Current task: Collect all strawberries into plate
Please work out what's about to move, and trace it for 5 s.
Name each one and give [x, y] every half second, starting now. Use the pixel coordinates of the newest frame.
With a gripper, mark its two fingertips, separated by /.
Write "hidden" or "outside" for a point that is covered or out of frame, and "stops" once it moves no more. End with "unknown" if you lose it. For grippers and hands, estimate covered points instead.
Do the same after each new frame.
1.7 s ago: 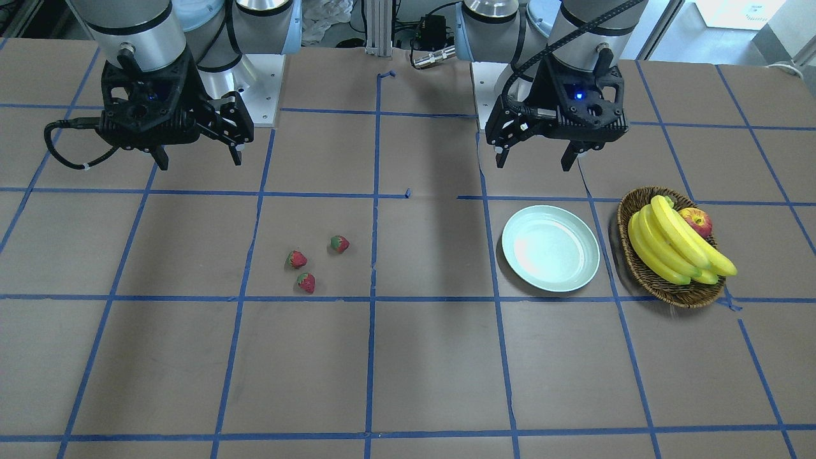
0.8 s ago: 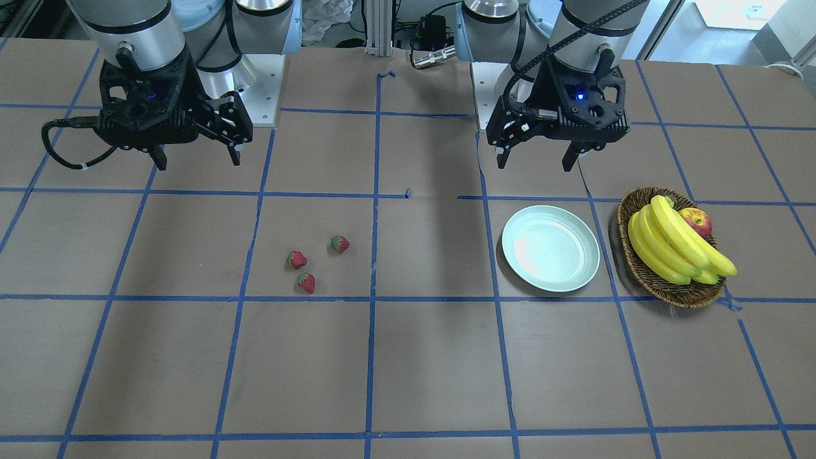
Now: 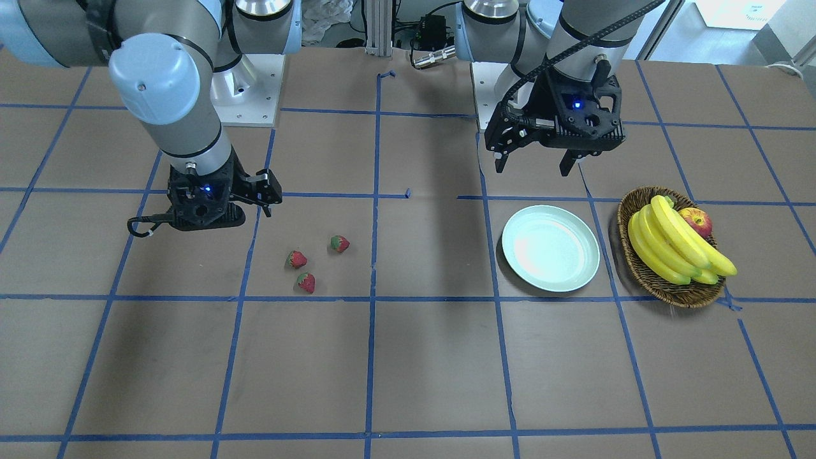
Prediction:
red strawberry: [306, 283] [306, 283] [306, 283] hidden hidden hidden hidden hidden hidden [432, 269] [432, 269]
robot's right gripper: [268, 211]/[214, 216] [303, 251]/[257, 261] [325, 265]/[285, 280] [329, 273]/[294, 287] [324, 280]/[297, 291] [325, 290]/[309, 296] [390, 277]/[374, 280] [429, 268]/[413, 271] [428, 253]/[386, 257] [395, 250]/[352, 254] [365, 241]/[322, 247]

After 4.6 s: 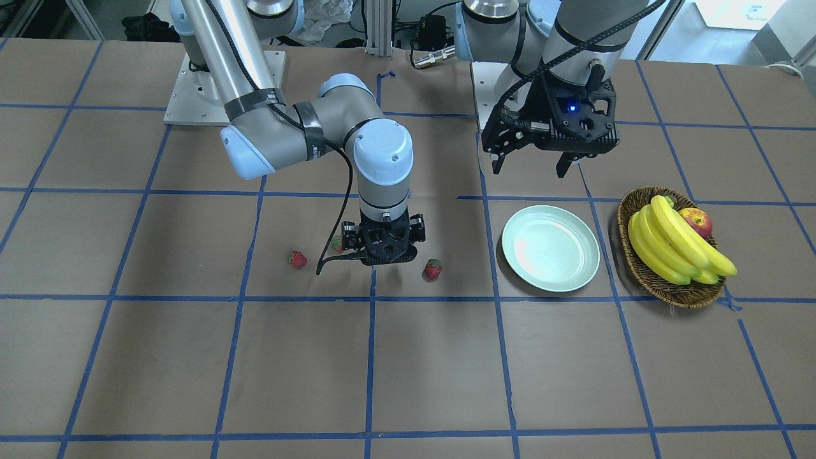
red strawberry: [339, 244] hidden hidden hidden hidden hidden [407, 253] stops
robot's right gripper: [388, 250]/[344, 254] [363, 239]/[321, 245] [356, 242]/[330, 246] [355, 250]/[339, 252] [403, 251]/[386, 253] [418, 254]/[387, 257] [371, 258]/[327, 261] [328, 261]/[284, 267] [322, 257]/[281, 265] [313, 262]/[297, 265] [355, 275]/[339, 277]

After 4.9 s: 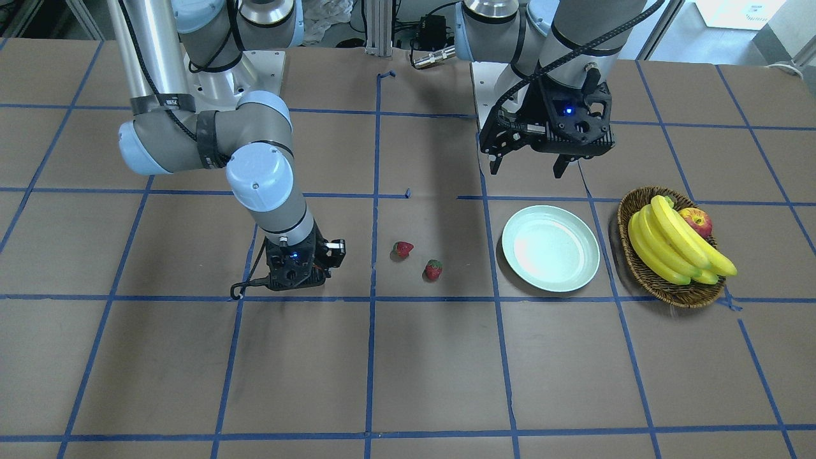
robot's left gripper: [553, 173]/[496, 171] [553, 173]/[496, 171] [554, 173]/[497, 171] [556, 173]/[498, 171] [556, 173]/[499, 171] [556, 173]/[498, 171] [553, 175]/[496, 172] [546, 184]/[490, 183] [500, 243]/[451, 245] [467, 267]/[423, 268] [452, 271]/[417, 271]
robot's right gripper: [340, 274]/[323, 276] [396, 272]/[380, 273] [407, 272]/[375, 274] [377, 263]/[330, 265] [283, 227]/[229, 233] [234, 175]/[166, 182] [219, 187]/[148, 190] [219, 178]/[148, 180] stops

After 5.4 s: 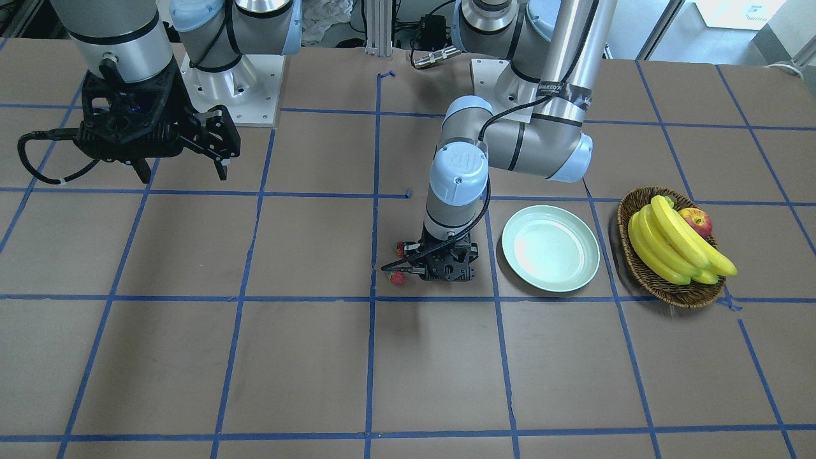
red strawberry: [403, 250] [403, 250] [403, 250] [403, 250] [403, 250] [403, 250] [413, 249] [436, 246] [463, 246] [492, 248] [521, 250]
robot's left gripper: [445, 272]/[430, 272] [477, 260]/[462, 260] [528, 251]/[512, 249] [534, 244]/[506, 241] [476, 240]/[431, 239] [431, 243]/[390, 244] [418, 250]/[389, 250] [433, 249]/[416, 249] [509, 241]/[492, 241] [536, 241]/[517, 240] [512, 241]/[469, 238]

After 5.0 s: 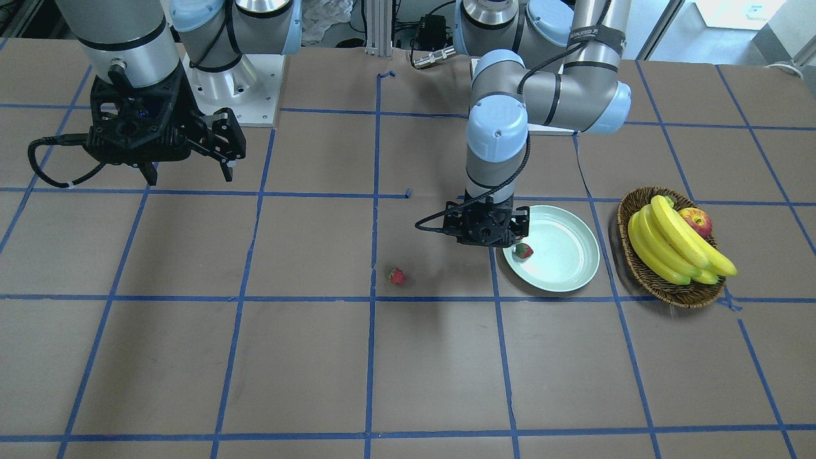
red strawberry: [395, 277] [395, 277] hidden hidden hidden hidden hidden hidden hidden [575, 255] [575, 255]
robot's left gripper: [511, 241]/[467, 238] [453, 254]/[408, 255] [429, 281]/[389, 285] [415, 280]/[378, 282] [404, 281]/[390, 282] [463, 269]/[449, 270] [532, 255]/[518, 254] [548, 252]/[522, 248] [520, 229]/[469, 225] [525, 184]/[466, 183] [568, 176]/[506, 174]

